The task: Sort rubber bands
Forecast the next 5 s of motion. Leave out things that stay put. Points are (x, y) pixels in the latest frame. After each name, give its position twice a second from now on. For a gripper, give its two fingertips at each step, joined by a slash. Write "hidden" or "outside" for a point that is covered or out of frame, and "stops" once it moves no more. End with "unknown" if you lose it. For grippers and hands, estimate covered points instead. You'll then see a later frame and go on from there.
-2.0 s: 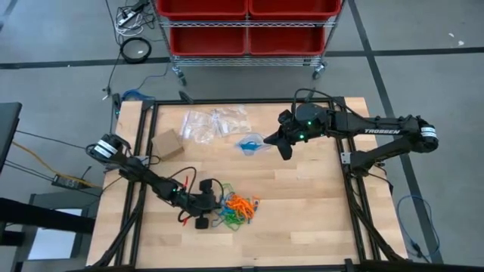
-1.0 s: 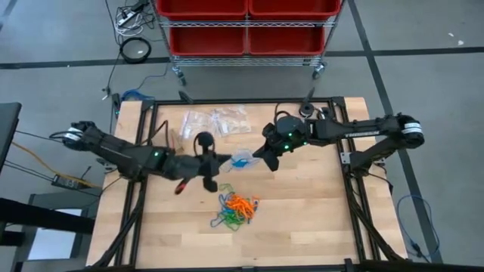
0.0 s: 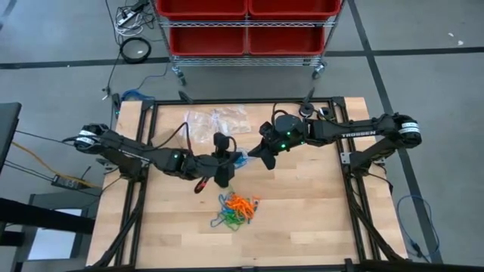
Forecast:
clear plastic bag with blue rubber bands: (241, 159) (241, 158) (241, 158) (243, 151) (263, 126) (276, 114) (279, 117) (271, 130) (259, 145) (248, 159) (245, 161)
blue rubber band: (239, 161) (238, 160) (238, 159) (239, 152) (258, 128) (272, 116) (275, 119) (267, 131) (256, 147) (245, 162) (243, 162)
blue rubber band: (218, 221) (218, 221) (218, 221) (218, 221) (218, 221) (218, 221) (219, 221) (221, 204) (224, 184) (226, 164) (233, 164)
robot's left gripper: (242, 153)/(242, 153) (241, 147)/(241, 148) (241, 157)/(240, 161) (241, 152)/(242, 161) (226, 187)/(225, 196) (214, 216)/(211, 224) (216, 221)/(214, 229) (213, 225)/(213, 225) (213, 198)/(213, 198) (222, 170)/(222, 170) (238, 171)/(238, 171)
robot's right gripper: (248, 155)/(248, 155) (248, 155)/(248, 155) (248, 154)/(248, 154) (248, 152)/(248, 152) (273, 120)/(273, 120) (296, 116)/(296, 116) (292, 118)/(292, 118) (291, 120)/(291, 120) (279, 135)/(279, 135) (257, 156)/(257, 156) (249, 160)/(249, 160)

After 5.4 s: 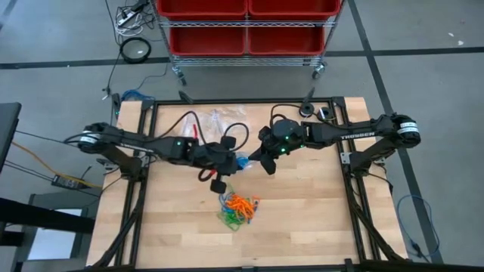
clear plastic bag with blue rubber bands: (242, 162) (241, 162) (259, 136) (275, 132) (275, 135) (273, 137) (271, 144) (270, 156) (262, 162) (255, 167) (253, 168)
blue rubber band: (241, 162) (239, 163) (258, 139) (271, 138) (272, 137) (270, 141) (267, 150) (267, 159) (259, 165) (251, 171) (250, 172)
blue rubber band: (238, 163) (240, 164) (266, 141) (283, 141) (280, 139) (278, 142) (274, 150) (273, 159) (265, 165) (257, 170) (255, 171)
blue rubber band: (224, 200) (224, 200) (224, 200) (224, 200) (224, 200) (225, 201) (225, 201) hidden hidden (247, 175) (248, 173)
robot's left gripper: (242, 168)/(242, 168) (240, 157)/(240, 161) (227, 179)/(227, 184) (224, 188)/(224, 193) (221, 195)/(221, 201) (222, 195)/(222, 196) (222, 194)/(222, 194) (229, 183)/(229, 183) (239, 166)/(239, 166) (245, 160)/(245, 160) (247, 162)/(247, 162)
robot's right gripper: (249, 159)/(249, 159) (249, 157)/(249, 157) (265, 128)/(265, 128) (285, 122)/(285, 122) (284, 126)/(284, 126) (283, 129)/(283, 129) (283, 133)/(283, 133) (273, 147)/(273, 147) (256, 158)/(256, 158) (252, 158)/(252, 158) (251, 158)/(251, 158)

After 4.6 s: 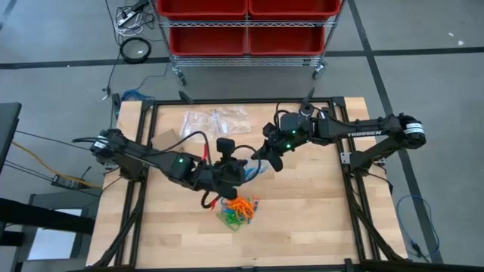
clear plastic bag with blue rubber bands: (253, 168) (253, 168) (253, 168) (256, 157) (274, 138) (301, 146) (316, 164) stops
blue rubber band: (250, 172) (250, 172) (250, 171) (255, 160) (273, 142) (296, 148) (306, 161) stops
blue rubber band: (256, 172) (255, 171) (254, 170) (258, 160) (276, 142) (299, 146) (308, 159) (308, 162) (309, 160) stops
blue rubber band: (247, 175) (249, 173) (251, 170) (255, 161) (271, 144) (294, 150) (304, 163) stops
robot's left gripper: (246, 161)/(246, 161) (247, 162)/(247, 162) (247, 161)/(248, 168) (245, 166)/(245, 175) (236, 192)/(236, 200) (235, 198)/(235, 206) stops
robot's right gripper: (252, 158)/(252, 158) (251, 159)/(251, 159) (251, 159)/(251, 159) (256, 149)/(256, 149) (275, 118)/(275, 118) (285, 120)/(285, 120) (285, 132)/(285, 132) (319, 158)/(321, 153) (325, 174)/(328, 171) (330, 194)/(334, 191) (319, 194)/(322, 192)

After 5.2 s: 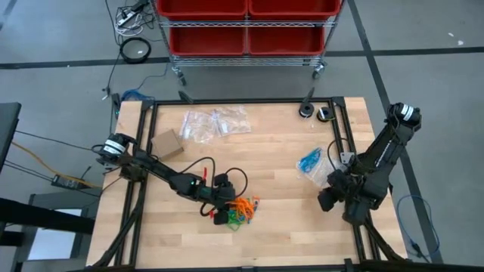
clear plastic bag with blue rubber bands: (318, 168) (318, 168) (318, 167) (318, 167) (317, 167) (316, 166) (314, 165) (307, 162) (293, 169) (277, 175) (265, 178)
blue rubber band: (309, 161) (309, 161) (308, 161) (307, 160) (307, 160) (308, 159) (307, 157) (300, 155) (286, 167) (273, 174) (262, 178)
blue rubber band: (311, 159) (311, 159) (310, 158) (310, 158) (310, 157) (310, 156) (309, 155) (302, 153) (287, 167) (274, 174) (263, 178)
blue rubber band: (306, 164) (306, 164) (306, 163) (305, 163) (305, 162) (305, 161) (304, 160) (299, 156) (285, 168) (272, 175) (262, 179)
robot's left gripper: (236, 199)/(236, 206) (237, 199)/(238, 207) (238, 199)/(238, 207) (238, 199)/(238, 206) (238, 199)/(238, 206) (239, 199)/(239, 206) (239, 199)/(239, 206) (239, 199)/(240, 206) (247, 195)/(247, 203) (260, 187)/(260, 195) (262, 190)/(259, 198)
robot's right gripper: (320, 193)/(323, 191) (318, 185)/(321, 183) (309, 186)/(311, 184) (320, 197)/(320, 197) (336, 179)/(337, 173) (332, 177)/(334, 168) (323, 177)/(325, 170) (309, 167)/(309, 166) (290, 167)/(290, 167) (278, 168)/(278, 168) (269, 170)/(269, 170)

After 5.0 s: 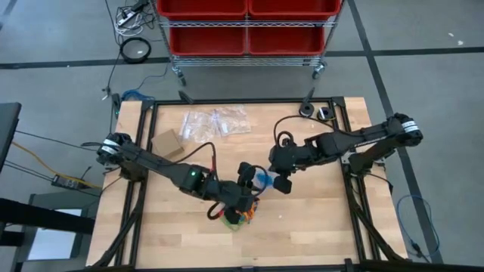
clear plastic bag with blue rubber bands: (265, 178) (261, 180) (259, 180) (258, 181) (257, 180) (256, 178) (256, 175) (256, 174) (257, 176) (258, 178) (260, 173)
blue rubber band: (262, 178) (257, 183) (254, 183) (251, 183) (248, 183) (247, 180) (247, 177) (247, 176) (248, 178) (250, 178) (255, 171)
blue rubber band: (263, 178) (258, 183) (255, 183) (251, 183) (249, 183) (248, 180) (247, 177) (247, 176) (248, 178) (251, 178) (256, 171)
blue rubber band: (262, 179) (256, 184) (253, 184) (250, 184) (248, 183) (246, 181) (246, 178) (246, 176) (247, 178) (250, 179) (255, 172)
robot's left gripper: (262, 190)/(259, 198) (260, 187)/(256, 195) (257, 181)/(257, 183) (257, 178)/(257, 178) (252, 176)/(252, 176) (253, 172)/(253, 172) (254, 168)/(254, 168) (258, 169)/(258, 169) (258, 171)/(258, 171) (258, 175)/(258, 175) (258, 186)/(258, 189)

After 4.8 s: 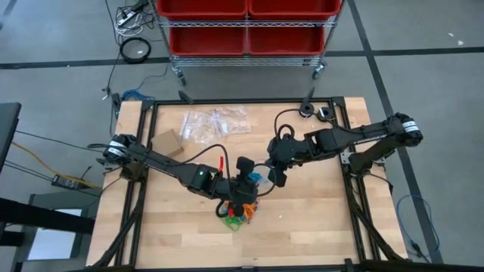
clear plastic bag with blue rubber bands: (259, 178) (261, 166) stops
blue rubber band: (254, 177) (257, 162) (260, 159) (260, 164) stops
blue rubber band: (255, 177) (258, 162) (261, 159) (260, 163) stops
blue rubber band: (253, 178) (256, 163) (259, 161) (258, 165) stops
robot's left gripper: (258, 185)/(258, 185) (261, 177)/(260, 186) (246, 180)/(246, 193) (225, 197)/(226, 207) (223, 207)/(223, 214) (227, 206)/(227, 210) (237, 215)/(237, 215) (240, 210)/(240, 210) (231, 220)/(229, 227) (231, 218)/(230, 225) (228, 216)/(227, 221)

